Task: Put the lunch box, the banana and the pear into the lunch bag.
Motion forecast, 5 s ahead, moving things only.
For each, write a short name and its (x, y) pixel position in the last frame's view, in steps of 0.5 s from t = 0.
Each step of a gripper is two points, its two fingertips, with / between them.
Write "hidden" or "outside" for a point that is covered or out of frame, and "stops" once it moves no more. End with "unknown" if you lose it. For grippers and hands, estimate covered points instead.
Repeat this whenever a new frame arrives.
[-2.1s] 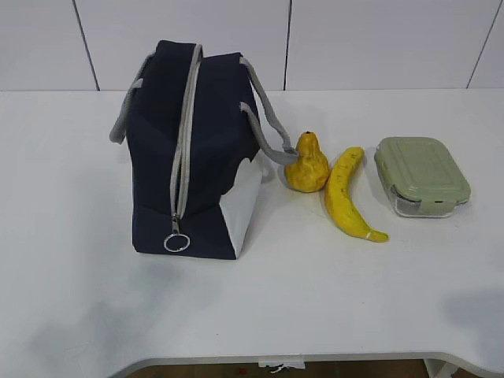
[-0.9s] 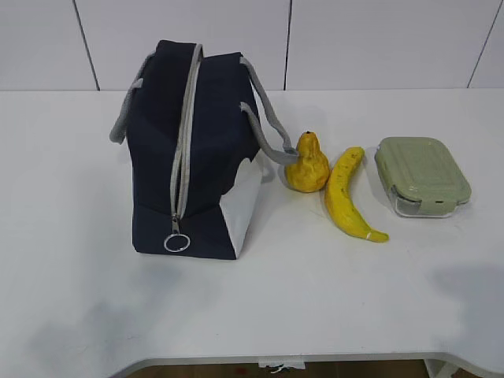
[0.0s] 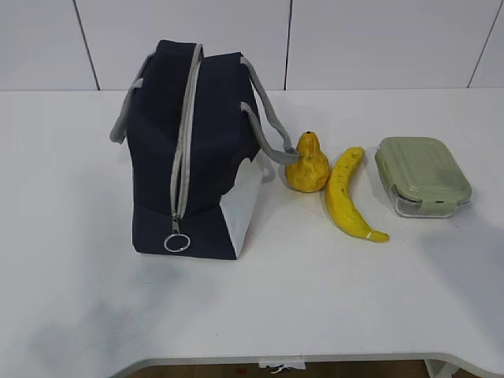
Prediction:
green-lidded lunch box: (423, 176) (423, 176) (423, 176) (423, 176) (423, 176) (423, 176) (423, 176) (423, 176) (423, 176) (421, 175) (413, 151)
robot's right gripper: outside outside outside outside (502, 132)/outside (495, 125)/outside (467, 153)/(484, 179) (438, 158)/(454, 180) (436, 159)/(450, 181) (438, 161)/(447, 176) (437, 158)/(446, 173)

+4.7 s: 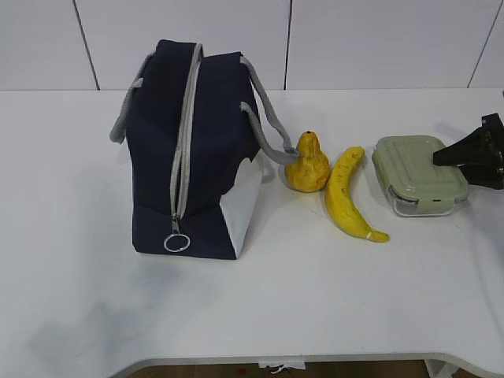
navy lunch bag: (194, 154) (194, 154) (194, 154) (194, 154) (194, 154) (194, 154) (194, 155) (194, 156) (198, 157) (204, 160) (202, 164)
green-lidded lunch box: (420, 175) (409, 137) (399, 100) (356, 67) (296, 34) (250, 15) (231, 22) (210, 38) (209, 67) (219, 105) (206, 149)
robot's left gripper: outside outside outside outside outside (82, 88)/(102, 70) (142, 124)/(163, 111) (155, 136)/(155, 136) (154, 137)/(155, 137) (156, 137)/(156, 137) (160, 138)/(160, 138)
robot's right gripper: (437, 161)/(446, 175) (442, 150)/(452, 166) (441, 85)/(450, 105) (377, 42)/(384, 66) outside/(322, 18) outside/(273, 5) outside/(271, 11) (223, 10)/(238, 36) (228, 41)/(243, 62) (247, 87)/(265, 102) (201, 131)/(219, 145)

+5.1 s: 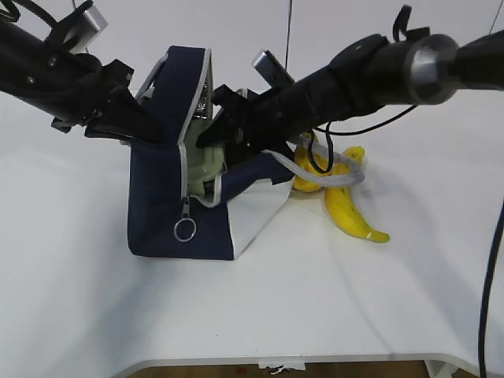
green-lidded lunch box: (203, 157) (202, 161) (202, 167) (201, 172) stops
yellow banana: (346, 197) (346, 197) (346, 197) (346, 197) (346, 197) (346, 197) (346, 197) (349, 198) (356, 181) (366, 149) (358, 120)
robot's left gripper: (161, 140)/(161, 139) (162, 142)/(162, 142) (162, 144)/(162, 144) (159, 148)/(159, 148) (154, 154)/(154, 154) (153, 154)/(153, 154) (153, 157)/(153, 157) (148, 162)/(148, 162) (148, 163)/(148, 163) (148, 163)/(148, 163) (151, 167)/(151, 167)
robot's right gripper: (202, 142)/(219, 156) (201, 153)/(221, 171) (230, 125)/(256, 138) (302, 85)/(334, 87) (338, 136)/(374, 134) (346, 184)/(382, 182) (326, 191)/(360, 191) (325, 206)/(357, 204) (332, 206)/(351, 205) (348, 183)/(367, 180) (339, 103)/(361, 104)

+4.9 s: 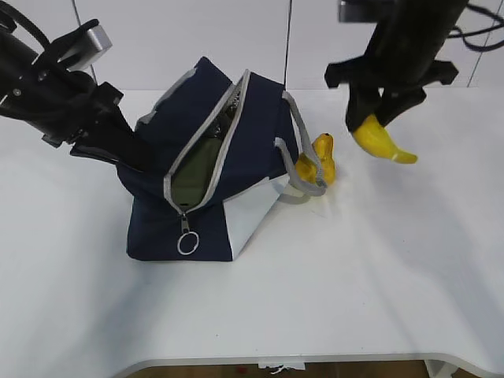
navy lunch bag: (205, 163) (217, 156) (222, 151) (213, 159) (204, 167) (198, 171) (198, 171) (198, 171) (200, 167) (204, 161) (204, 163)
green-lidded lunch box: (197, 175) (214, 170) (223, 167) (209, 174) (195, 180) (187, 185) (186, 185) (186, 185) (192, 181) (201, 176) (200, 177)
yellow banana: (374, 123) (277, 103) (223, 109) (210, 123) (196, 136) (189, 142) (190, 142) (190, 142) (193, 138) (198, 133) (200, 132)
yellow pear: (315, 163) (313, 164) (312, 165) (314, 165) (316, 166) (317, 166) (317, 166) (317, 161) (280, 131) (222, 90) hidden
robot's left gripper: (150, 166)/(150, 166) (168, 148)/(168, 148) (188, 115)/(188, 115) (187, 114)/(187, 114) (161, 159)/(161, 159) (134, 170)/(134, 169) (134, 170)/(134, 169) (134, 170)/(134, 169) (135, 169)/(135, 169) (155, 144)/(155, 144) (161, 134)/(161, 134)
robot's right gripper: (351, 124)/(372, 123) (241, 46)/(259, 57) (213, 113)/(230, 120) (214, 116)/(244, 125) (292, 93)/(325, 88) (326, 104)/(360, 102) (305, 143)/(335, 145) (312, 143)/(328, 144) (315, 72)/(332, 75) (227, 49)/(243, 57) (211, 91)/(244, 105)

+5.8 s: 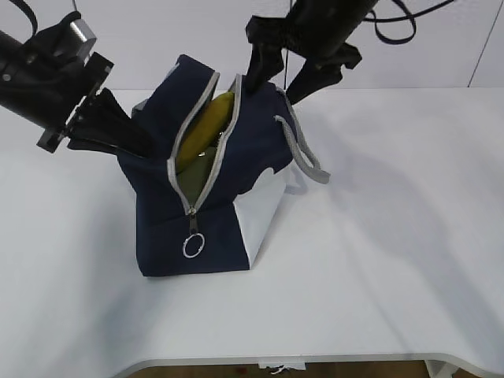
navy lunch bag: (204, 168) (205, 168) (238, 145) (255, 144) (260, 152) stops
green-lidded lunch box: (197, 180) (198, 180) (239, 167) hidden hidden hidden hidden hidden hidden hidden hidden
yellow banana: (204, 132) (206, 130) (234, 115) (257, 120) hidden hidden hidden hidden hidden hidden hidden
robot's left gripper: (149, 153)/(149, 153) (149, 153)/(149, 153) (196, 119)/(196, 118) (231, 120)/(232, 119) (211, 137)/(225, 116) (172, 143)/(188, 119) (49, 154)/(77, 154) outside/(22, 117) stops
robot's right gripper: (250, 90)/(287, 96) (257, 111)/(276, 114) (294, 80)/(294, 80) (297, 75)/(301, 75) (283, 40)/(316, 44) (317, 8)/(355, 14) outside/(360, 3) outside (382, 28)/(421, 25) (293, 71)/(329, 42) (256, 205)/(293, 194)

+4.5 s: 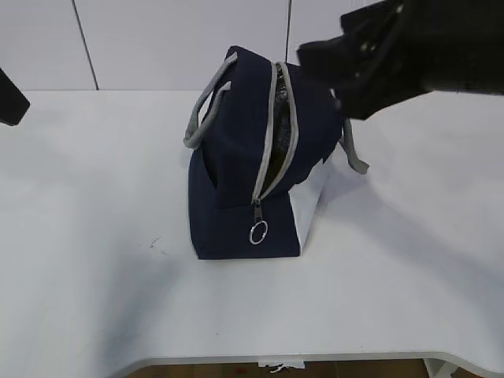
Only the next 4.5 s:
robot's left gripper: outside/(18, 115) outside/(20, 114) outside/(24, 112) outside/(24, 112) outside/(24, 112) outside/(25, 112) (2, 113)/(28, 111) stops
robot's right gripper: (295, 68)/(331, 39) (255, 201)/(292, 190) (250, 259)/(282, 239) (263, 248)/(297, 235) (267, 251)/(301, 239) (261, 251)/(293, 234) (256, 264)/(286, 243) (241, 248)/(270, 226) (243, 242)/(273, 221) (235, 246)/(255, 233)

